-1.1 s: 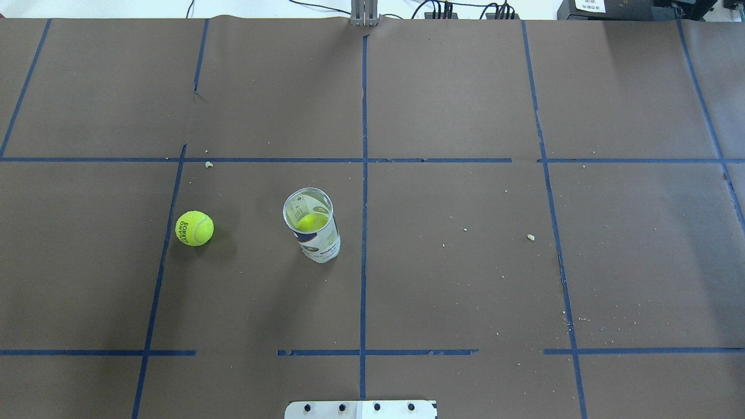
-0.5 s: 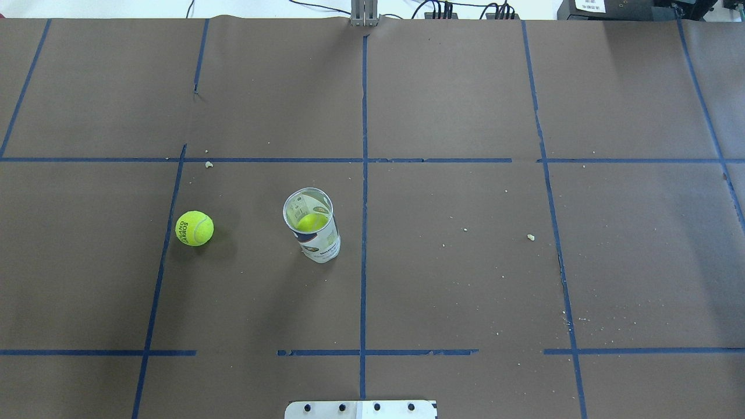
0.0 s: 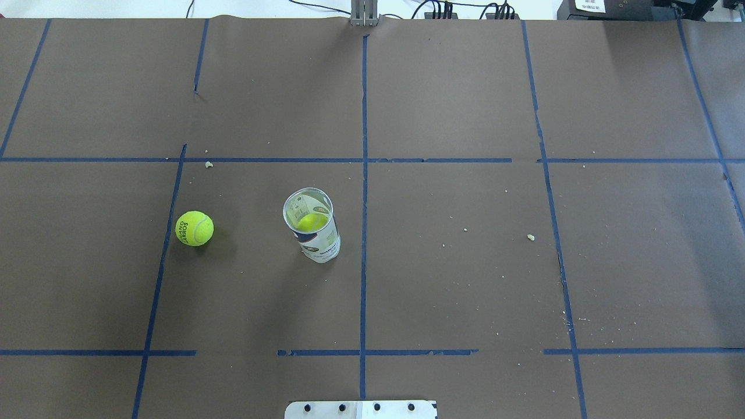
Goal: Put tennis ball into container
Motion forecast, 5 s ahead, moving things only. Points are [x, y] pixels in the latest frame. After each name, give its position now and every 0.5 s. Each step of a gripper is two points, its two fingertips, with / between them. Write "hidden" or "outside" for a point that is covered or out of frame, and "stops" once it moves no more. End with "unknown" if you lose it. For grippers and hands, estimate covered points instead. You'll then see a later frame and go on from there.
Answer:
yellow tennis ball: [194, 228] [194, 228] [194, 228] [194, 228] [194, 228] [194, 228] [194, 228] [198, 228] [201, 228] [197, 216] [196, 187]
robot's left gripper: outside outside outside [64, 178]/[109, 173] [140, 201]/[185, 195] [161, 216]/[206, 210] [176, 226]/[220, 220] [179, 231]/[222, 225] [181, 234]/[222, 230] [186, 226]/[218, 222] [177, 170]/[216, 161]

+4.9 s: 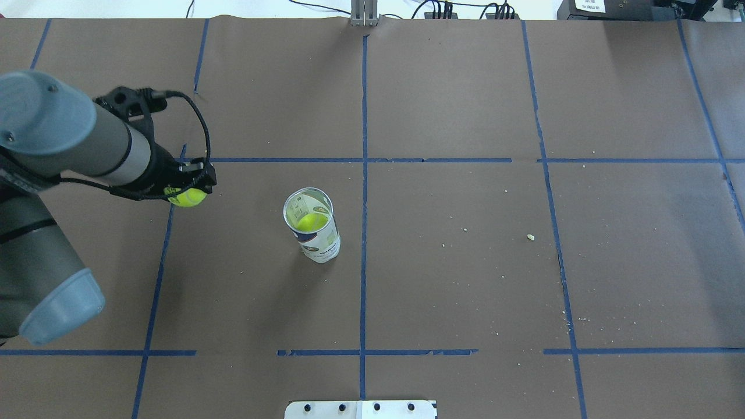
yellow tennis ball: [186, 189] [232, 180] [278, 171] [299, 191] [304, 202] [308, 212] stops
robot's left gripper: [173, 179]/[211, 170] [220, 169]/[262, 156] [280, 194]/[319, 180] [285, 205]/[326, 191] [277, 207]/[333, 190] [242, 193]/[298, 185] [107, 117]/[160, 125] outside outside outside outside

